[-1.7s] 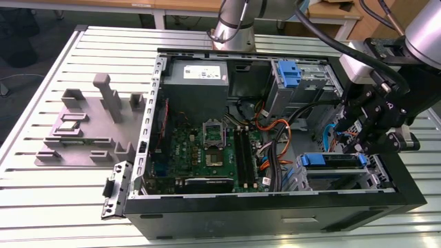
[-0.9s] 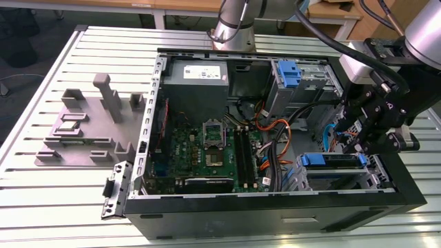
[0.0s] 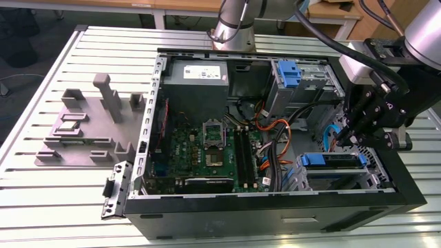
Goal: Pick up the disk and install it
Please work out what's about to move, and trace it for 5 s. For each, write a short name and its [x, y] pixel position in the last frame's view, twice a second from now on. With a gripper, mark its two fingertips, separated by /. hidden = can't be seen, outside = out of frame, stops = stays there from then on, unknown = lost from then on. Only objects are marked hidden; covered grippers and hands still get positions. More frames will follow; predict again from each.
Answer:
gripper: [342, 137]/[345, 144] [343, 139]/[344, 142] [343, 139]/[344, 142] [343, 140]/[345, 143] [344, 143]/[345, 146] [342, 145]/[343, 148] [340, 146]/[341, 150] [340, 148]/[341, 151] stops

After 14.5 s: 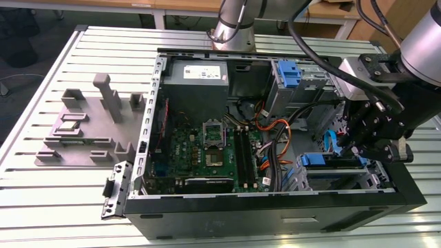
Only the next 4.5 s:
gripper: [344, 145]/[347, 152] [345, 145]/[348, 152] [347, 142]/[350, 150] [349, 139]/[352, 147] [347, 135]/[350, 143] [345, 131]/[349, 138] [348, 130]/[351, 137] [350, 129]/[353, 136] [352, 128]/[355, 135] [354, 128]/[357, 135]

